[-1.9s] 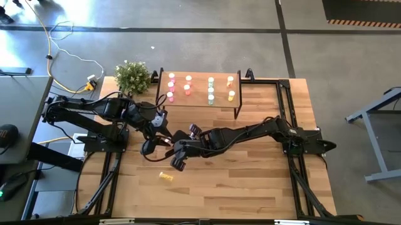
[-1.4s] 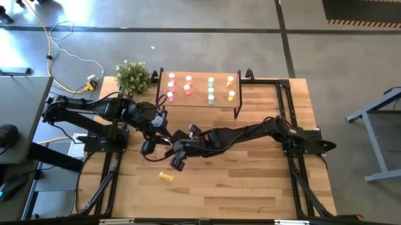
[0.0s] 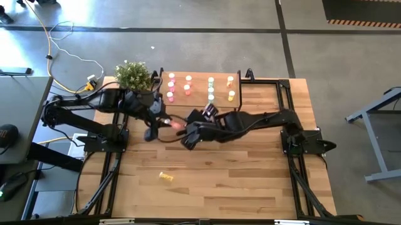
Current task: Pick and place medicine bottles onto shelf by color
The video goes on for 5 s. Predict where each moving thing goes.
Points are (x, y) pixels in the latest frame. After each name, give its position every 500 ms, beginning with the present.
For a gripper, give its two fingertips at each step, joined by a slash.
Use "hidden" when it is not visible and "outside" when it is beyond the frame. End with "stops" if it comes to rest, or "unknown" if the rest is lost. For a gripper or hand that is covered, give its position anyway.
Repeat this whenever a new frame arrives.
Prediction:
red bottle with white cap: (174, 124) (179, 111) (184, 97) (186, 95) (187, 99) (187, 99) hidden hidden hidden hidden hidden
robot's left gripper: (172, 121)/(172, 127) (172, 101)/(172, 106) (180, 95)/(181, 100) (184, 94)/(184, 99) (187, 97)/(186, 102) (187, 96)/(186, 100) (187, 96)/(186, 101) (188, 95)/(187, 100) stops
robot's right gripper: (185, 126)/(191, 118) (203, 95)/(210, 89) (213, 87)/(220, 80) (215, 84)/(222, 77) stops

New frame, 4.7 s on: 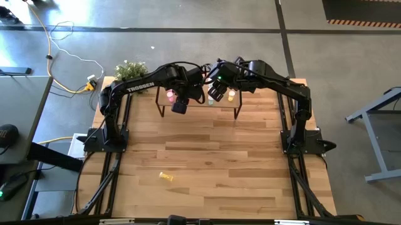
robot's left gripper: (189, 95)/(187, 101) (189, 94)/(188, 99) (190, 96)/(188, 101) (192, 94)/(190, 100) (193, 91)/(192, 97) (193, 87)/(193, 93) (188, 102)/(188, 108) (180, 124)/(179, 130) (169, 141)/(167, 147) (158, 144)/(156, 151) (155, 156)/(152, 162)
robot's right gripper: (217, 81)/(223, 74) (217, 81)/(223, 74) (217, 81)/(223, 74) (217, 81)/(223, 74) (218, 82)/(224, 75) (218, 83)/(224, 76) (216, 94)/(221, 87) (212, 112)/(217, 105) (204, 122)/(210, 115) (182, 135)/(187, 126) (180, 138)/(185, 128)

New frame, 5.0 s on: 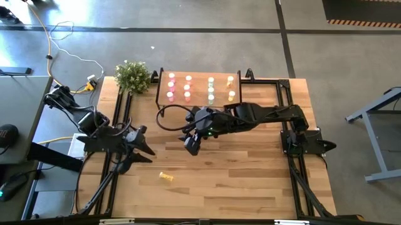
yellow bottle with white cap: (166, 177) (166, 177) (166, 177) (166, 177) (166, 177) hidden hidden hidden hidden (186, 178) (203, 165)
robot's left gripper: (155, 156)/(152, 162) (156, 158)/(155, 168) (163, 164)/(162, 173) (170, 171)/(168, 180) (170, 174)/(167, 182) (171, 173)/(169, 181) (171, 174)/(169, 181) (170, 177)/(169, 181) (173, 182)/(173, 186) (192, 180)/(194, 181) (209, 162)/(211, 161)
robot's right gripper: (180, 138)/(185, 128) (187, 126)/(192, 117) (200, 112)/(205, 103) (202, 105)/(208, 96) (203, 105)/(208, 96) (203, 105)/(208, 96) (203, 105)/(208, 96) (203, 105)/(208, 96) (210, 107)/(213, 97) (227, 125)/(224, 115) (228, 149)/(219, 138)

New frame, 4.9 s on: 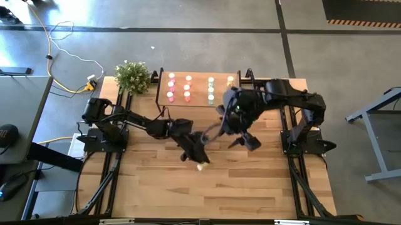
yellow bottle with white cap: (203, 165) hidden hidden hidden hidden hidden hidden hidden (225, 127) (241, 108) (258, 89)
robot's left gripper: (206, 165)/(209, 164) (217, 150)/(218, 147) (223, 139)/(224, 136) (223, 139)/(224, 136) (223, 138)/(224, 135) (223, 138)/(224, 135) (223, 139)/(224, 135) (224, 131)/(224, 128) (225, 123)/(224, 123) (225, 118)/(223, 121) (218, 114)/(214, 121)
robot's right gripper: (229, 147)/(221, 136) (220, 153)/(213, 142) (216, 151)/(209, 140) (217, 145)/(212, 137) (217, 143)/(214, 138) (217, 143)/(214, 138) (217, 144)/(214, 138) (219, 146)/(217, 140) (221, 128)/(220, 121) (248, 91)/(250, 85) (258, 83)/(262, 78)

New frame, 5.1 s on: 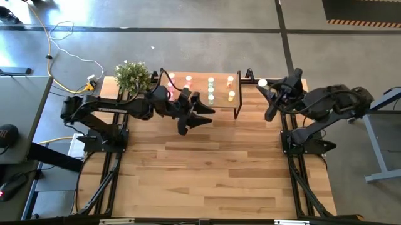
yellow bottle with white cap: (261, 86) (251, 97) (239, 107) (228, 112) (228, 112) (230, 107) (231, 102) (231, 98) stops
robot's left gripper: (216, 113)/(213, 121) (201, 106)/(203, 117) (194, 119)/(195, 131) (193, 127)/(194, 138) (192, 108)/(194, 119) (183, 90)/(187, 100) stops
robot's right gripper: (258, 85)/(261, 80) (249, 94)/(253, 91) (234, 107)/(237, 104) (223, 109)/(227, 106) (227, 109)/(232, 108) (228, 102)/(233, 102) (228, 98)/(233, 97) (228, 95)/(232, 94) stops

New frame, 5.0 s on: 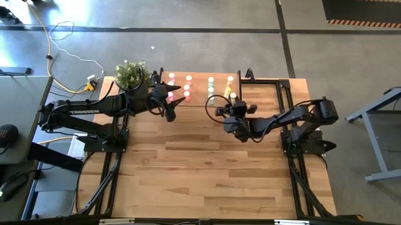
yellow bottle with white cap: (232, 99) (229, 106) (221, 115) (220, 123) (214, 133) (213, 136) (212, 137) (212, 139) (210, 141) (208, 144) (205, 146)
robot's left gripper: (182, 88)/(186, 97) (184, 91)/(187, 101) (189, 110)/(188, 120) (189, 114)/(188, 123) stops
robot's right gripper: (229, 95)/(234, 94) (228, 101)/(232, 101) (217, 112)/(220, 110) (216, 120)/(219, 117) (210, 131)/(213, 129) (209, 134)/(213, 132) (209, 136)/(212, 134) (209, 139)/(212, 137) (207, 139)/(210, 137) (204, 144)/(208, 142) (202, 146)/(206, 143)

